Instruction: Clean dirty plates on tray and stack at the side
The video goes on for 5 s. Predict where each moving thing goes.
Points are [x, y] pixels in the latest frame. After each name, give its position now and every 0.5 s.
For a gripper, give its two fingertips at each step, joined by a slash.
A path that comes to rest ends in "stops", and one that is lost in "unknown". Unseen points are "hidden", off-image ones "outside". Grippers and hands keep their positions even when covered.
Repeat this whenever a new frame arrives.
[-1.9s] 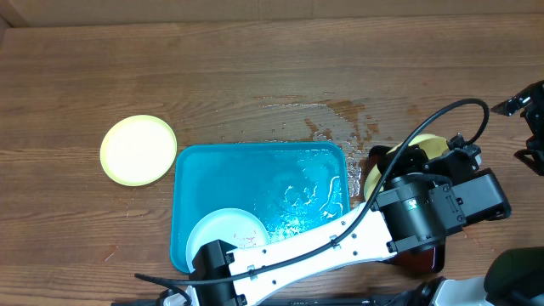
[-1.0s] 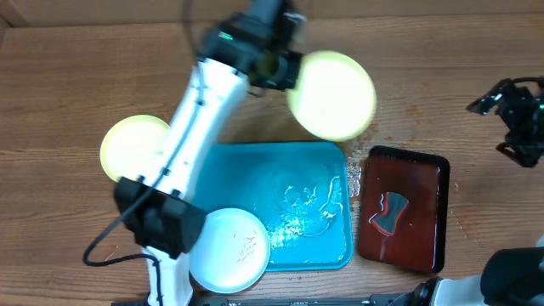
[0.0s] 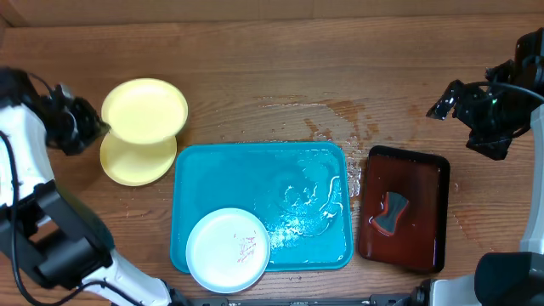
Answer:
yellow plate: [144, 111] [138, 136] [134, 149] [138, 149] stops
pale blue plate: [228, 250] [228, 250] [228, 250] [228, 250] [228, 250] [228, 250] [226, 246] [244, 220] [252, 199] [256, 191] [257, 184]
robot's left gripper: [111, 128]/[111, 128] [118, 167]/[118, 166] [100, 177]/[107, 167] [129, 161]/[135, 153] [177, 179]/[195, 173] [197, 208]/[214, 206] [201, 214]/[218, 215] [212, 214]/[212, 214] [216, 201]/[216, 201] [220, 183]/[225, 183] [222, 171]/[225, 172]
robot's right gripper: [428, 116]/[466, 145] [427, 120]/[465, 149] [427, 120]/[465, 149] [427, 120]/[466, 148] [431, 122]/[471, 150] [425, 133]/[464, 160] [425, 133]/[463, 160] [424, 134]/[463, 160] [408, 163]/[443, 190] [394, 185]/[426, 212] [393, 185]/[426, 211]

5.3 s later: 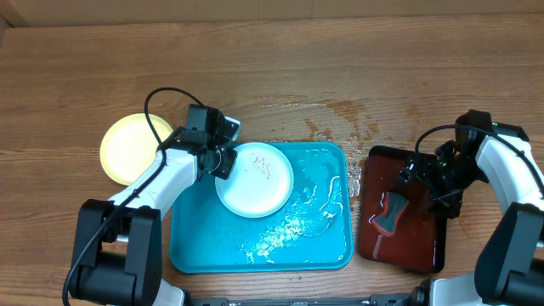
pale blue plate: [254, 180] [252, 180] [252, 180] [252, 180] [251, 177] [250, 173] [248, 168] [253, 182] [246, 183] [261, 192] [263, 193]
robot's left gripper: [223, 159]/[224, 159] [220, 144]/[230, 149] [219, 149]/[219, 149] [228, 213]/[237, 208] [223, 231]/[238, 209] [220, 211]/[228, 193] [227, 200]/[227, 200] [214, 193]/[214, 193] [208, 178]/[209, 178] [227, 181]/[228, 181] [227, 182]/[228, 182]
robot's right gripper: [393, 186]/[426, 212] [393, 188]/[426, 214] [393, 188]/[426, 214] [393, 189]/[426, 214] [390, 188]/[422, 213] [390, 188]/[422, 214] [390, 189]/[422, 214] [390, 189]/[423, 214] [390, 204]/[417, 226] [382, 203]/[401, 221] [382, 214]/[382, 214]

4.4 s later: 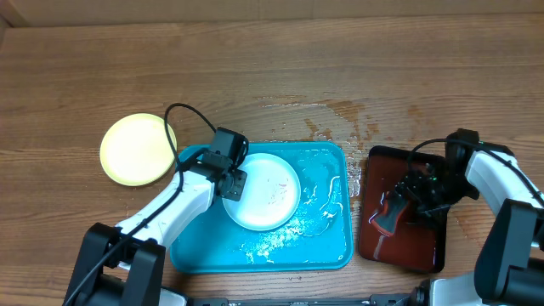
pale blue plate: [261, 192] [263, 193] [266, 193] [270, 194] [275, 193] [275, 193] [281, 191] [288, 193] [290, 196] stops
red and dark green sponge: [389, 213] [390, 214] [396, 210] [410, 198] [402, 221] [409, 198] [378, 178] [311, 183] [303, 197] [296, 211] [314, 191]
black tray of reddish water: [404, 209] [407, 209] [411, 209] stops
robot's left gripper: [226, 181]/[226, 182] [227, 182]/[228, 182] [232, 184]/[232, 184] [235, 184]/[235, 184] [238, 187]/[238, 187] [238, 187]/[238, 187] [244, 190]/[244, 190] [251, 191]/[251, 191] [256, 193]/[256, 193] stops
robot's right gripper: [386, 201]/[407, 223] [379, 212]/[379, 212] [413, 199]/[413, 200] [414, 200]/[414, 200] [404, 222]/[404, 222] [414, 198]/[414, 198] [380, 180]/[380, 180] [313, 190]/[313, 190] [309, 203]/[309, 203] [294, 216]/[294, 216] [319, 187]/[319, 187]

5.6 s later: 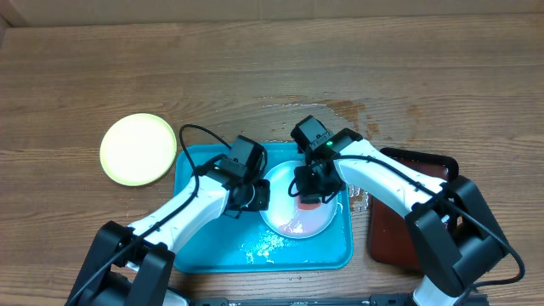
pale blue plate: [298, 199] [303, 209] [306, 215] [306, 218] [300, 220] [300, 209] stops
red and dark green sponge: [309, 192] [298, 189] [320, 202] [330, 212] [309, 232] [294, 209] [307, 200] [326, 196] [318, 185] [380, 208] [413, 203]
robot's left gripper: [259, 201]/[260, 201] [265, 207]/[265, 207] [268, 208]/[268, 209] [267, 209]/[268, 209] [264, 207]/[264, 207] [261, 204]/[261, 204] stops
robot's right gripper: [309, 194]/[310, 194] [299, 194]/[299, 194] [322, 207]/[322, 207] [342, 216]/[342, 216] [302, 241]/[302, 241] [288, 206]/[288, 206] [321, 201]/[321, 201] [332, 202]/[332, 202] [322, 190]/[322, 190] [386, 208]/[386, 208] [417, 203]/[418, 203]

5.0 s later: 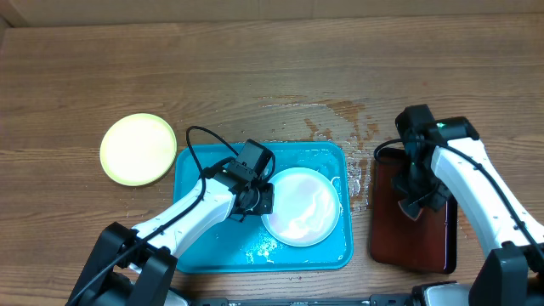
pale blue plate: [300, 207] [300, 207] [298, 195] [317, 180] [362, 166] [391, 166] [409, 175] [419, 183] [423, 186] [423, 177] [427, 178]
red and dark green sponge: [413, 203] [403, 215] [404, 215] [405, 213] [405, 213] [405, 213] [405, 213] hidden hidden hidden hidden
robot's left gripper: [260, 204]/[260, 204] [260, 204]/[260, 204] [258, 203]/[259, 203] [269, 163]/[269, 163] [320, 144]/[320, 144] [362, 138]/[362, 138] [391, 149]/[391, 150] [410, 156]/[410, 157] [418, 161]/[418, 161] [419, 155]/[419, 155] [423, 157]/[423, 157]
robot's right gripper: [417, 203]/[418, 203] [399, 210]/[418, 223] [393, 165]/[433, 190] [441, 93]/[482, 130] [510, 95]/outside [503, 94]/[540, 138] [521, 66]/outside [530, 45]/outside [528, 44]/outside stops

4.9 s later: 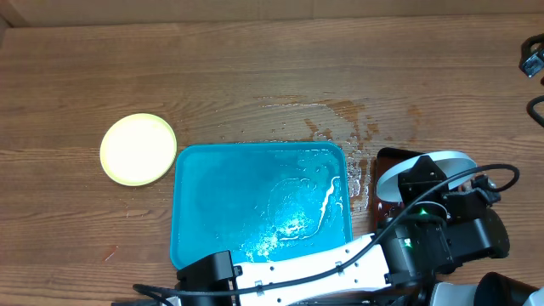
pale blue plate: [427, 178] [426, 178] [393, 151] [360, 125] [272, 108] [168, 108] [142, 147] [129, 153] [139, 150] [136, 152] [129, 156]
robot's left gripper: [423, 157]/[423, 157] [423, 157]/[423, 157] [401, 155]/[401, 155] [341, 129]/[341, 130] [203, 88]/[203, 88] [133, 137]/[133, 137] [110, 180]/[110, 180] [108, 185]/[108, 185] [125, 173]/[125, 173] [111, 186]/[111, 186] [106, 196]/[114, 171]
robot's right gripper: [526, 44]/outside [526, 44]/outside [523, 45]/outside [514, 55]/outside [491, 76]/[530, 115] [478, 91]/[516, 129] stops

